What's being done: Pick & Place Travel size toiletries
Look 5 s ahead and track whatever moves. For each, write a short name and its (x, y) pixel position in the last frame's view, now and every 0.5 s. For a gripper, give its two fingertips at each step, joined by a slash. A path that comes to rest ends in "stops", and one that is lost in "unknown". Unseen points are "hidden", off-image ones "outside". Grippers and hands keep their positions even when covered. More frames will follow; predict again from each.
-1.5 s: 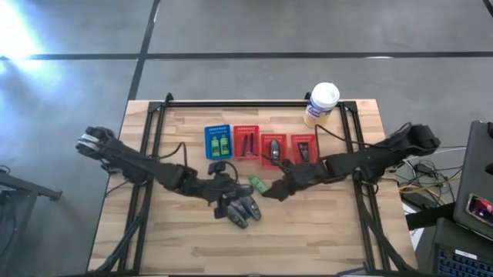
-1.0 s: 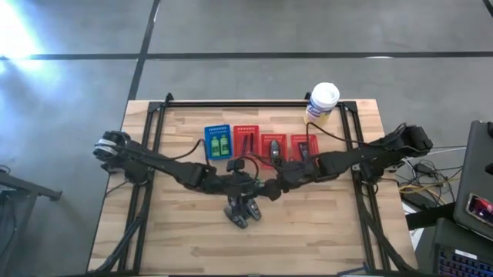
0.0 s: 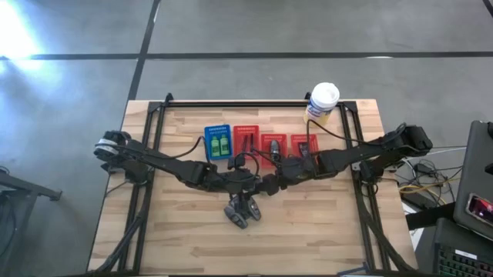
dark gray bottle: (257, 183) hidden hidden hidden hidden (269, 154) stops
robot's left gripper: (257, 178)/(259, 190) (255, 175)/(257, 188) (232, 163)/(236, 176) (211, 166)/(217, 177) (208, 173)/(211, 184) (220, 194)/(216, 207) (235, 206)/(228, 219) (233, 207)/(226, 218) (228, 221)/(220, 232) stops
robot's right gripper: (256, 187)/(263, 184) (259, 184)/(264, 181) (281, 156)/(288, 153) (271, 151)/(280, 147) (265, 149)/(277, 144) (267, 168)/(279, 157) (273, 185)/(283, 174) (274, 188)/(285, 175) (276, 189)/(286, 178) (269, 201)/(277, 190) (263, 212)/(267, 197)

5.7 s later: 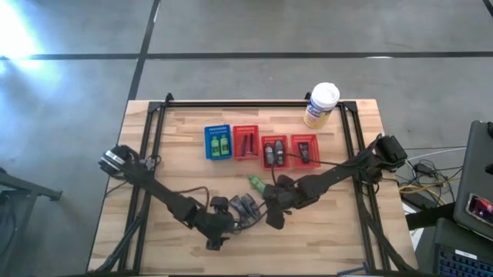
dark gray bottle: (235, 225) (233, 224) (230, 220) (230, 207) (230, 195) (231, 184) (234, 182) (237, 181) (264, 160) (275, 148) (273, 148)
robot's left gripper: (234, 217)/(231, 238) (233, 217)/(231, 232) (230, 212)/(229, 223) (223, 185)/(225, 196) (224, 177)/(227, 189) (230, 176)/(232, 189) (234, 174)/(237, 186) (234, 175)/(237, 189) (221, 175)/(224, 188) (217, 170)/(221, 184) (217, 170)/(221, 184)
robot's right gripper: (267, 211)/(271, 197) (268, 211)/(272, 199) (263, 218)/(267, 208) (245, 193)/(251, 186) (238, 184)/(245, 181) (237, 180)/(242, 178) (238, 182)/(242, 180) (239, 182)/(241, 180) (258, 166)/(262, 163) (280, 147)/(286, 145) (271, 149)/(279, 145)

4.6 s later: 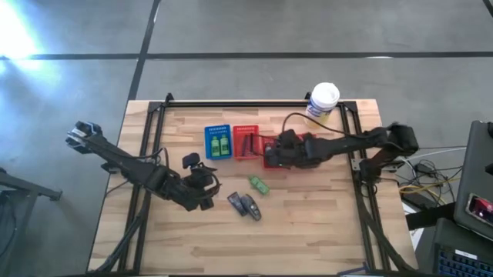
dark gray bottle: (251, 207) (251, 207) (251, 207) (251, 207) (250, 207) (257, 195) (271, 174) (276, 158) (276, 153) stops
robot's left gripper: (217, 169)/(221, 183) (217, 174)/(221, 188) (223, 187)/(223, 200) (226, 188)/(225, 201) (211, 195)/(209, 209) (208, 195)/(205, 209) (208, 193)/(206, 207) (211, 189)/(210, 203) stops
robot's right gripper: (279, 145)/(284, 142) (271, 151)/(280, 145) (271, 167)/(283, 155) (262, 214)/(268, 197) (248, 214)/(257, 198) (247, 210)/(253, 199) (253, 196)/(259, 189) (285, 147)/(294, 143) (277, 151)/(285, 148) (276, 149)/(285, 147) (273, 152)/(285, 151)

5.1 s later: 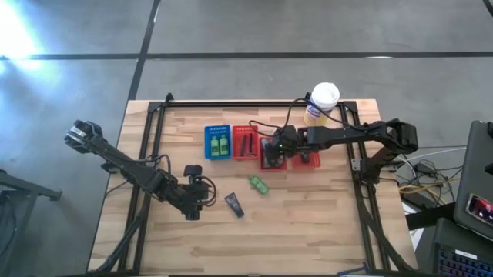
dark blue tube: (234, 205) (234, 205) (234, 205) (234, 205) (234, 205) (234, 205) (234, 204) (243, 202) (254, 196) (264, 189) (270, 185)
robot's left gripper: (212, 187)/(211, 200) (221, 199)/(217, 212) (237, 200)/(229, 211) (234, 198)/(227, 208) (238, 203)/(230, 212) (244, 202)/(236, 211) (238, 200)/(231, 208) (243, 198)/(239, 204) (260, 188)/(257, 194) (270, 181)/(268, 188) (271, 178)/(269, 185)
robot's right gripper: (272, 153)/(285, 151) (274, 181)/(288, 172) (280, 216)/(290, 203) (284, 224)/(294, 210) (285, 223)/(294, 211) (286, 222)/(295, 212) (287, 221)/(296, 211) (280, 226)/(288, 215) (284, 197)/(292, 196) (277, 188)/(285, 189) (276, 189)/(284, 189)

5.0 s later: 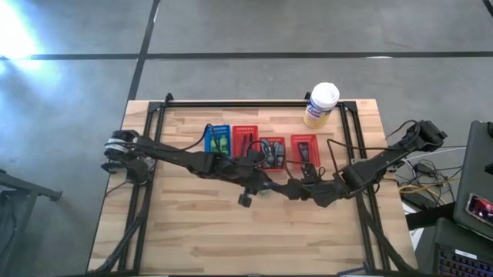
dark blue tube: (270, 185) (270, 185) (271, 185) (272, 184) (283, 177) (300, 159) (308, 150) stops
robot's left gripper: (271, 178)/(269, 185) (272, 178)/(270, 185) (272, 178)/(270, 185) (272, 177)/(270, 185) (260, 172)/(258, 185) (244, 172)/(243, 185) stops
robot's right gripper: (276, 189)/(284, 189) (273, 188)/(280, 189) (274, 188)/(279, 188) (275, 188)/(278, 188) (284, 185)/(288, 185) (311, 161)/(316, 161) (314, 151)/(319, 152) (313, 152)/(319, 153) (312, 152)/(318, 153) (308, 153)/(314, 154) (304, 151)/(315, 151)

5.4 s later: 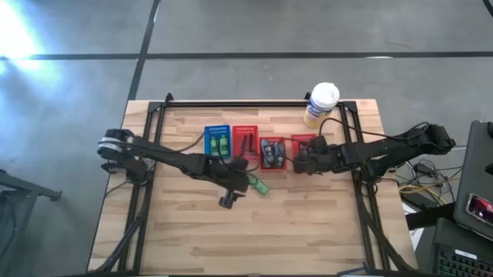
green bottle: (259, 185) (257, 187) (256, 189) (258, 190) (260, 191) (262, 189) (261, 187) (240, 165) (220, 147) stops
robot's left gripper: (250, 181)/(246, 194) (261, 179)/(256, 190) (257, 183)/(252, 193) (254, 185)/(251, 194) (260, 183)/(257, 195) (257, 186)/(256, 197) (257, 184)/(257, 193) (237, 171)/(239, 179) (211, 148)/(218, 150) (212, 144)/(221, 146) (219, 154)/(225, 164)
robot's right gripper: (296, 156)/(310, 152) (299, 166)/(313, 160) (301, 166)/(314, 160) (301, 165)/(314, 159) (300, 165)/(314, 159) (300, 165)/(314, 159) (301, 165)/(314, 159) (302, 164)/(314, 159) (301, 163)/(315, 157) (300, 163)/(315, 157) (291, 176)/(301, 168)

